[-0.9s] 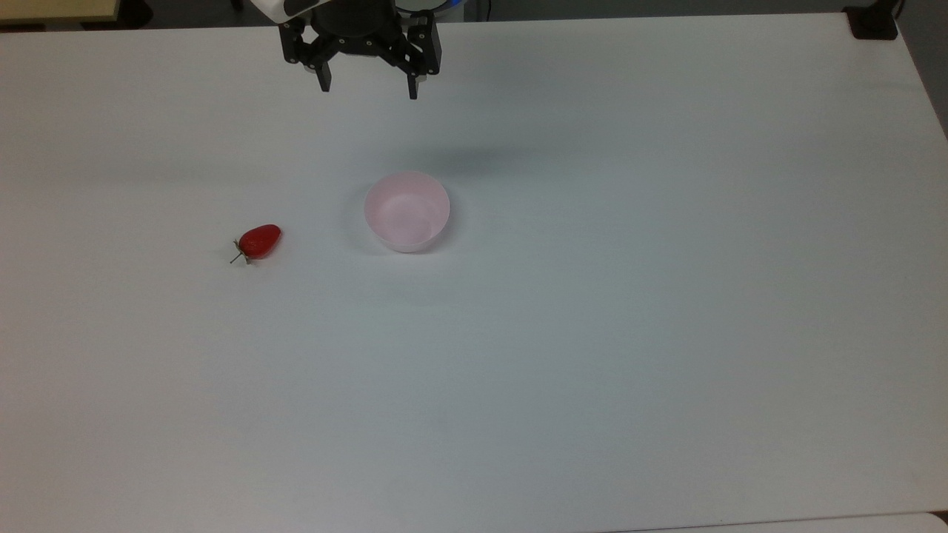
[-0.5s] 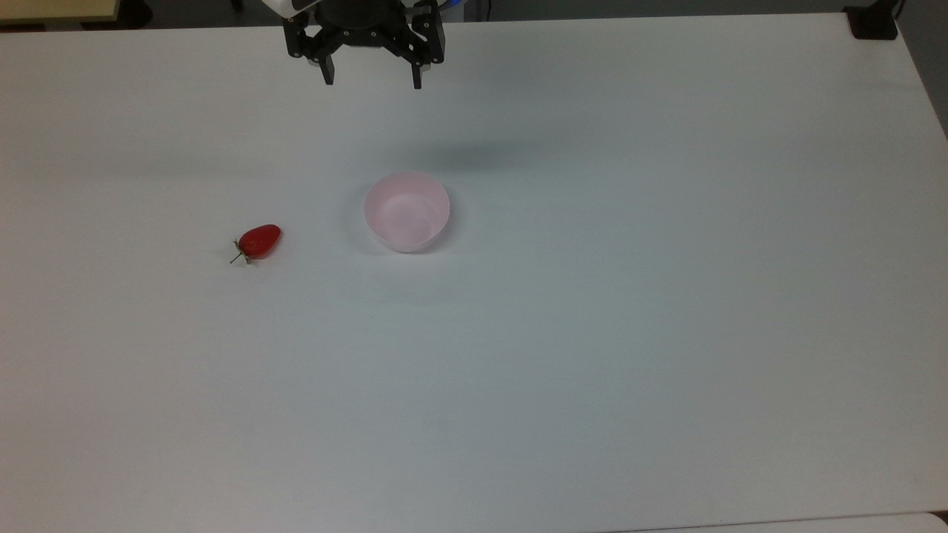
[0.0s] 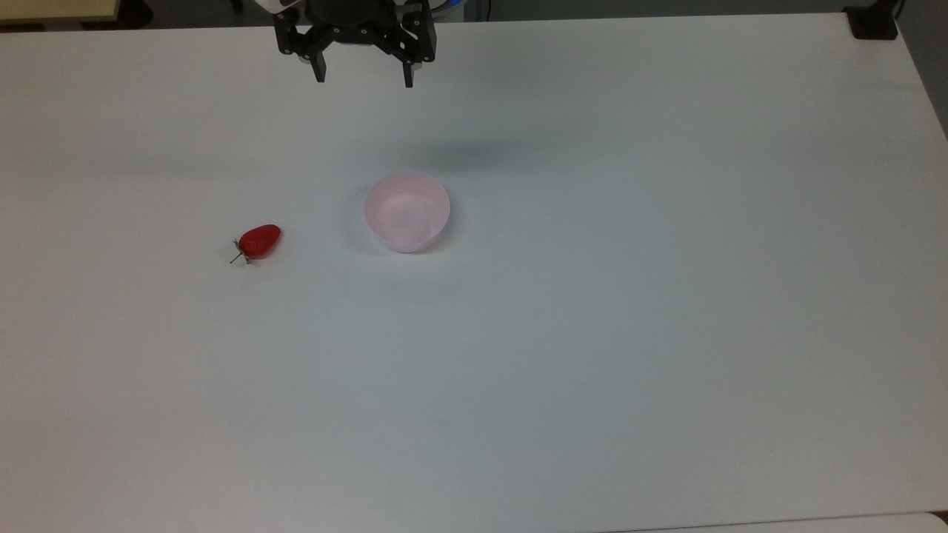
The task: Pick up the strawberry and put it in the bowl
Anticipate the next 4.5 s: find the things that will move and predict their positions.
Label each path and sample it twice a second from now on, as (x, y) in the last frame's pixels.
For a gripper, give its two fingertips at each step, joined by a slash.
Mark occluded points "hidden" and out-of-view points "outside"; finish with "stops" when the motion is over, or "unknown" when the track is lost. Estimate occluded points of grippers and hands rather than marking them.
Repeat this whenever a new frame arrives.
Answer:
red strawberry: (258, 241) (258, 241) (258, 241) (258, 241) (260, 244) (260, 244) (327, 197) (394, 194) (412, 204) (400, 212)
gripper: (326, 78)/(406, 83) (264, 86)/(341, 98) (211, 171)/(275, 190) (224, 213)/(278, 234) (245, 238)/(288, 255) (251, 244)/(278, 253) (313, 199)/(344, 203) (381, 199)/(411, 200) (374, 200)/(423, 201) (359, 154)/(432, 158)

